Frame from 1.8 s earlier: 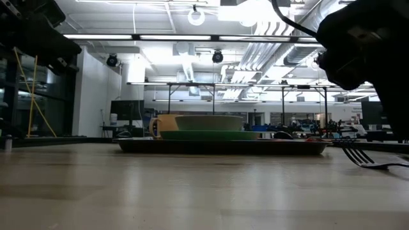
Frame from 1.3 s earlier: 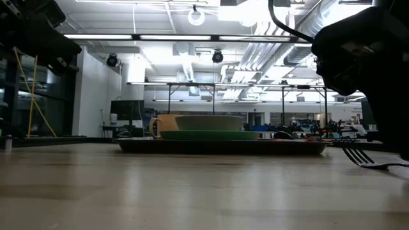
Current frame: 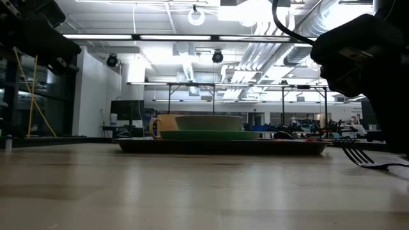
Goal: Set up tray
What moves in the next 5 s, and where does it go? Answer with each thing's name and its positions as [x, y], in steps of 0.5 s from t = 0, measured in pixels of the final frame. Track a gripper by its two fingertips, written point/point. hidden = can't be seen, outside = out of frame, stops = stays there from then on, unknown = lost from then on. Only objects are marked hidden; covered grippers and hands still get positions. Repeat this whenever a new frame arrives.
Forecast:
metal fork: [401, 165] [402, 165] [404, 165] [404, 165] [398, 164] [398, 164] [382, 160] [367, 156] [358, 123] [338, 107] [320, 108]
robot's right gripper: [403, 157]/outside outside outside [408, 186]/outside outside [405, 186]/[405, 186] [386, 171]/[387, 171] [370, 163]/[370, 163] [365, 128]/[365, 128] [338, 107]/[338, 107] [311, 111]/[311, 111]

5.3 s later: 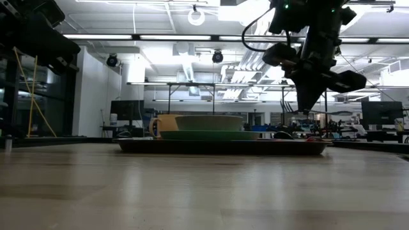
metal fork: [312, 111] [298, 114] [290, 112] [281, 109] [272, 111] [266, 115] [267, 115] [269, 117] [269, 122] [269, 132] [270, 134]
robot's right gripper: [301, 113]/[301, 113] [291, 115]/[291, 115] [277, 112]/[277, 112] [271, 108]/[271, 108] [270, 111]/[270, 111] [264, 117]/[264, 117] [268, 117]/[268, 117] [272, 121]/[272, 121] [268, 125]/[268, 125] [268, 135]/[268, 135] [270, 136]/[270, 136]

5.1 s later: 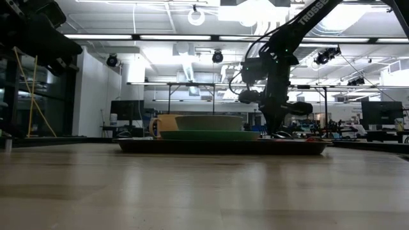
robot's right gripper: [270, 136]/[270, 136] [271, 138]/[271, 138] [271, 144]/[271, 144] [271, 144]/[271, 144] [271, 144]/[272, 144] [270, 143]/[274, 144] [263, 133]/[269, 135] [267, 112]/[273, 114] [271, 96]/[276, 98] [275, 87]/[280, 89] [283, 84]/[289, 86]

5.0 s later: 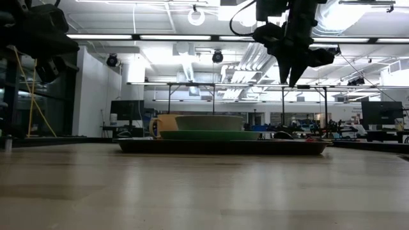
robot's left gripper: [78, 51]/[76, 46] [77, 51]/[76, 46] [74, 58]/[72, 53] [72, 63]/[70, 58] [71, 65]/[69, 60] [71, 65]/[69, 61] [70, 65]/[69, 60] [45, 65]/[42, 59] [29, 64]/[27, 57] stops
robot's right gripper: [283, 84]/[289, 86] [288, 79]/[295, 81] [320, 75]/[328, 76] [345, 67]/[355, 68] [385, 62]/[397, 61] outside outside [406, 98]/outside [390, 101]/[404, 101] [371, 122]/[383, 122] [356, 118]/[364, 119]

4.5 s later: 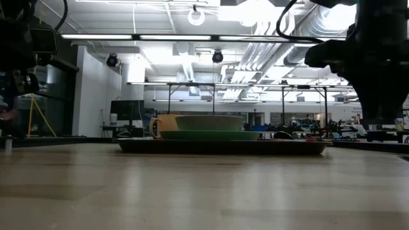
robot's left gripper: [29, 64]/[27, 57] [30, 64]/[28, 57] [34, 66]/[32, 59] [37, 68]/[36, 61] [38, 68]/[36, 61] [38, 68]/[36, 61] [40, 69]/[39, 63] [46, 71]/[45, 66] [52, 74]/[52, 68] [57, 76]/[57, 71] [58, 77]/[57, 71]
robot's right gripper: [373, 121]/[385, 122] [357, 119]/[365, 120] [326, 104]/[332, 106] [351, 113]/[355, 115] [330, 106]/[333, 107] [315, 83]/[316, 85] [322, 64]/[321, 71] [320, 72]/[319, 77] [314, 66]/[312, 71] stops

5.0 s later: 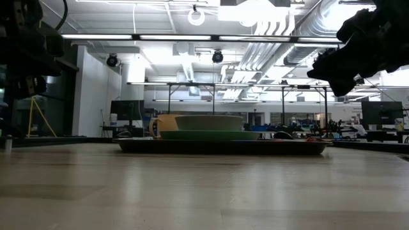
robot's left gripper: [58, 77]/[57, 71] [58, 77]/[57, 71] [58, 77]/[57, 71] [56, 79]/[55, 74] [56, 79]/[55, 74] [56, 79]/[55, 74] [60, 62]/[61, 56] [65, 42]/[66, 36] [67, 13]/[68, 5] outside outside
robot's right gripper: [312, 67]/[309, 72] [306, 67]/[304, 72] [305, 56]/[302, 62] [308, 45]/[304, 51] [318, 39]/[313, 47] [324, 36]/[318, 43] stops

